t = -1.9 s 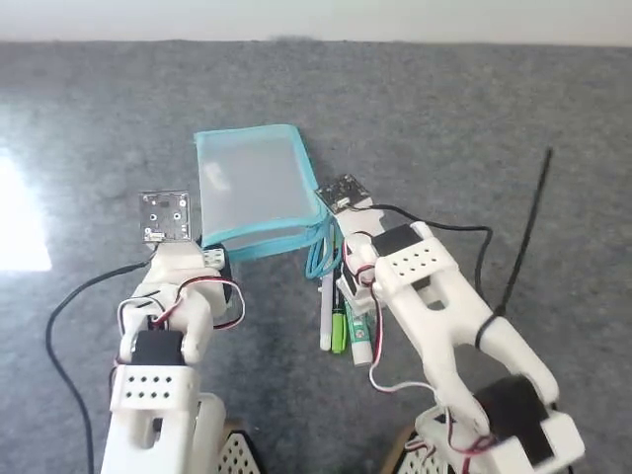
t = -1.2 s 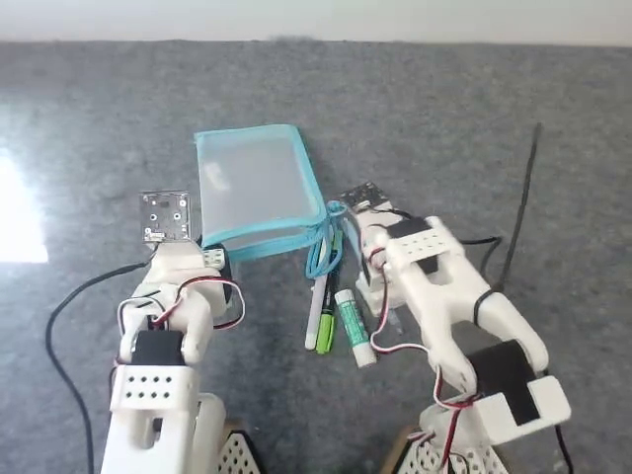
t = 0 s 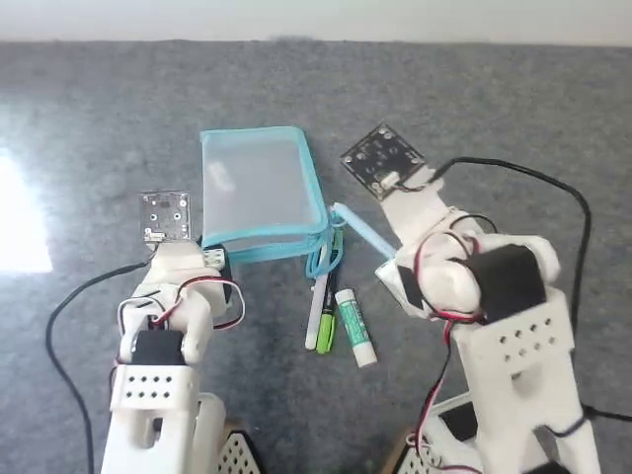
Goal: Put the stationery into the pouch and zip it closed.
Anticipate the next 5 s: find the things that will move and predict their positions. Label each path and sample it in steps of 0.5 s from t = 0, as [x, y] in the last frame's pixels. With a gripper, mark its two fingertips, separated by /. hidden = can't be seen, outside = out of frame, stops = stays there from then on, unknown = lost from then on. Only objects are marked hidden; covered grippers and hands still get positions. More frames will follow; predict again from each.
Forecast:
light blue pen: [393, 255] [358, 270] [337, 300] [330, 265] [294, 250] [281, 240] [268, 230] [261, 224] [260, 223] [260, 222] [248, 220]
small white and pink eraser: [222, 178] [222, 176] [222, 176] [222, 176] [222, 176] [222, 175] [221, 175] [221, 175] [223, 175] [225, 174] [231, 153]
right gripper: [392, 262]/[401, 252] [368, 282]/[376, 272] [352, 314]/[358, 302] [334, 274]/[341, 263] [292, 256]/[299, 246] [297, 255]/[306, 244] [302, 255]/[314, 241] [294, 251]/[307, 236] [302, 240]/[318, 225] [293, 236]/[310, 220] [317, 241]/[335, 224]

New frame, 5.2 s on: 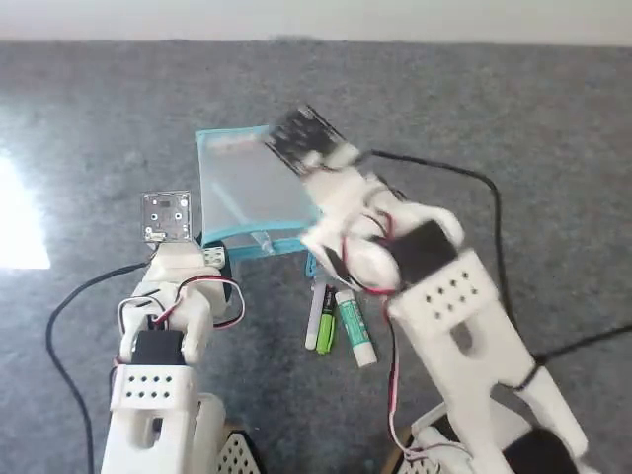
translucent zip pouch with blue trim: [260, 192] [260, 192] [260, 192] [260, 192] [260, 192] [260, 192] [260, 192] [260, 192] [253, 189] stops
light blue pen: [243, 219] [243, 219] [243, 219] [243, 219] [243, 219] [243, 219] [243, 219] [243, 219] [236, 218] [222, 215] [217, 215]
green and white glue stick: [355, 328] [355, 328] [352, 328] [358, 326] [365, 324] hidden hidden hidden hidden [235, 192] [206, 165]
small white and pink eraser: [233, 144] [233, 144] [233, 144] [233, 144] [233, 144] [233, 144] [233, 144] [233, 144] [222, 144] [211, 144] [213, 143]
right gripper: [327, 243]/[346, 226] [346, 311]/[364, 297] [342, 320]/[362, 308] [347, 318]/[366, 308] [353, 316]/[370, 307] [333, 297]/[348, 288] [306, 274]/[320, 264] [278, 251]/[291, 240] [260, 220]/[276, 208] [272, 214]/[291, 199] [294, 228]/[313, 215]

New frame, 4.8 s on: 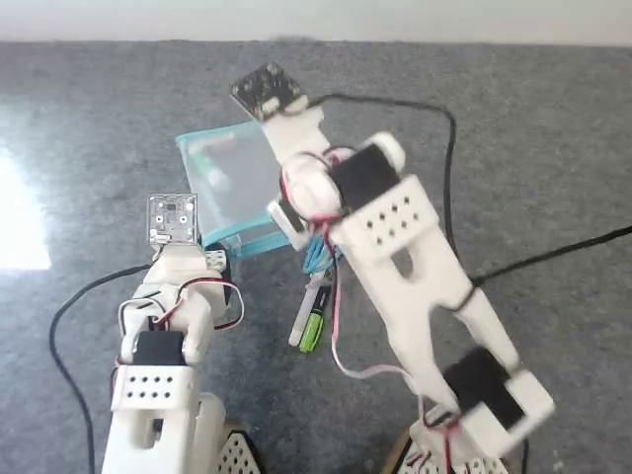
green and black highlighter: [325, 293] [325, 292] [326, 290] [341, 286] [376, 273] [352, 275] [319, 278] [291, 249] [272, 225] hidden hidden
right gripper: [289, 217]/[309, 202] [301, 243]/[318, 234] [313, 270]/[327, 266] [334, 279]/[346, 278] [368, 265]/[379, 261] [342, 273]/[351, 265] [305, 273]/[313, 265] [278, 245]/[287, 237] [264, 213]/[277, 203] [280, 206]/[298, 193] [311, 257]/[330, 244]

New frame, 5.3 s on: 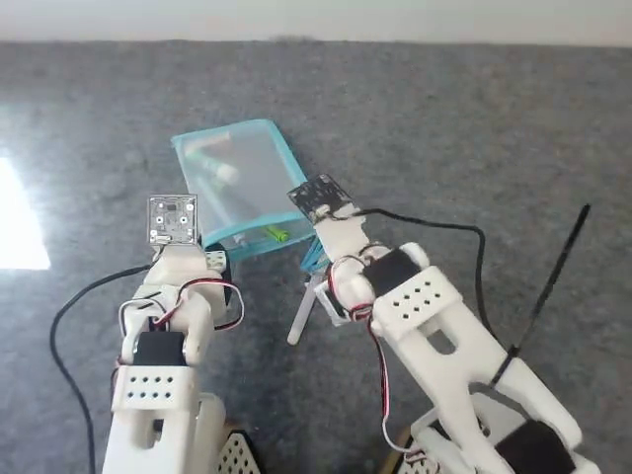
green and white glue stick: [210, 164] [212, 165] [212, 166] [212, 166] [212, 166] [212, 166] [212, 166] [212, 166] [213, 166] [215, 164] [223, 154]
green and black highlighter: [246, 206] [246, 206] [246, 206] [246, 206] [246, 206] [246, 206] [246, 206] [246, 206] [246, 206] [246, 205] [248, 186]
white pen: [311, 291] [311, 291] [311, 291] [314, 293] [318, 288] [320, 274] [322, 259] [311, 288] [308, 292] [285, 240] [263, 242]
right gripper: [330, 287]/[349, 275] [309, 286]/[328, 280] [302, 273]/[327, 270] [308, 275]/[328, 274] [316, 281]/[327, 280] [319, 275]/[330, 270] [323, 269]/[333, 261] [309, 293]/[317, 285] [300, 292]/[308, 283] [277, 242]/[286, 232] [277, 205]/[295, 191]

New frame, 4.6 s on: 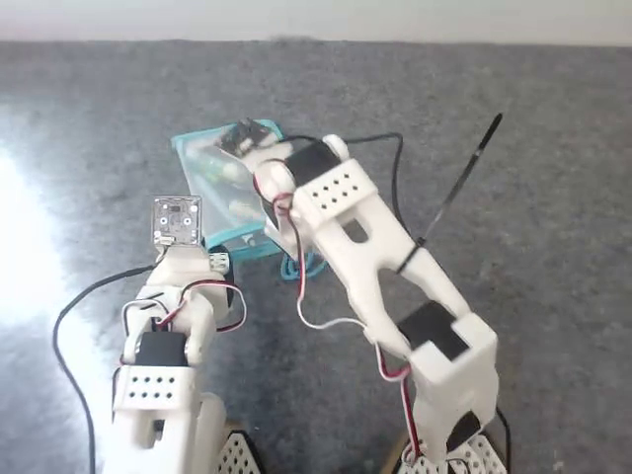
translucent zip pouch with blue trim: [247, 189] [250, 189] [243, 190] [235, 190] [233, 191] [232, 191] [232, 192] [233, 193] [235, 192] [292, 208] [324, 224]
light blue pen: [222, 208] [219, 207] [211, 203] [203, 198] [201, 198] [200, 198] [200, 200] [202, 201] [205, 200] [264, 213] [296, 225]
green and white glue stick: [215, 164] [225, 151] [224, 154] [223, 156] [223, 157] [222, 157] [223, 157] [223, 157] [225, 155] [297, 166] [347, 180]
green and black highlighter: [246, 204] [249, 182] [243, 179] [236, 177] [235, 177] [234, 178] [235, 179] [235, 181] [237, 179] [297, 197] [338, 209]
white pen: [280, 230] [259, 245] [244, 223] [230, 201] [227, 197] [226, 197] [227, 200] [228, 202] [231, 200] [281, 218] [312, 238]
small white and pink eraser: [208, 142] [208, 142] [209, 146] [209, 149] [209, 150] [209, 150] [209, 151] [209, 150] [212, 148] [284, 155] hidden
left gripper: [201, 248]/[208, 245] [202, 249]/[209, 246] [185, 239]/[192, 236] [167, 228]/[174, 225] [163, 226]/[170, 223] [162, 226]/[169, 223] [162, 226]/[169, 223] [164, 230]/[171, 227] [169, 233]/[176, 230] [218, 250]/[225, 248] [234, 263]/[241, 262]
right gripper: [273, 232]/[281, 222] [278, 199]/[298, 183] [307, 225]/[345, 198] [336, 251]/[392, 213] [324, 255]/[364, 225] [302, 253]/[317, 235] [298, 254]/[303, 244] [317, 261]/[323, 253] [329, 264]/[335, 257] [301, 295]/[306, 288] [283, 319]/[288, 310]

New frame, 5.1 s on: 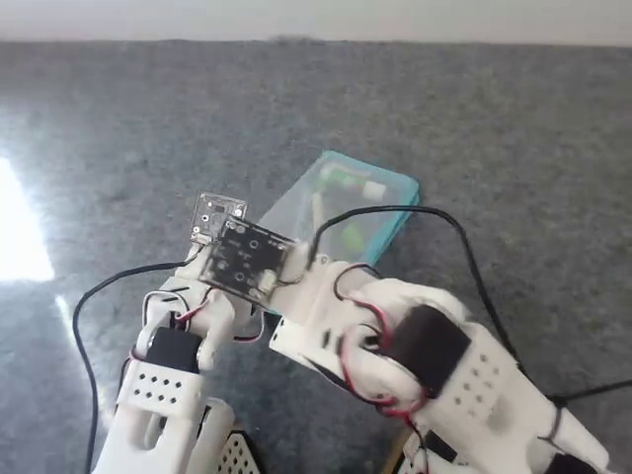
translucent zip pouch with blue trim: [329, 227] [346, 238] [333, 234] [300, 219] [286, 210] [291, 211] [276, 209] [265, 206] stops
light blue pen: [300, 227] [317, 238] [304, 235] [271, 222] [258, 215] [262, 216] [244, 211] [232, 208] stops
green and white glue stick: [354, 183] [379, 194] [361, 189] [315, 173] [298, 164] [305, 167] [282, 166] [268, 164] stops
green and black highlighter: [345, 211] [365, 217] [349, 213] [309, 202] [296, 191] [302, 191] [284, 192] [274, 190] stops
white pen: [317, 242] [324, 251] [311, 247] [283, 234] [273, 222] [278, 222] [262, 217] [251, 213] stops
small white and pink eraser: hidden hidden hidden [291, 156] hidden [301, 159] [272, 155] [257, 154] stops
left gripper: [235, 265]/[242, 264] [246, 270]/[253, 269] [236, 265]/[243, 264] [211, 253]/[217, 251] [202, 249]/[209, 246] [203, 250]/[210, 247] [190, 238]/[197, 235] [182, 232]/[189, 229] stops
right gripper: [280, 323]/[285, 314] [284, 333]/[289, 324] [293, 330]/[298, 321] [306, 318]/[312, 309] [265, 320]/[270, 310] [261, 325]/[269, 280] [319, 331]/[349, 233] [333, 303]/[399, 189] [324, 275]/[386, 179] [312, 277]/[365, 183] [305, 285]/[353, 185]

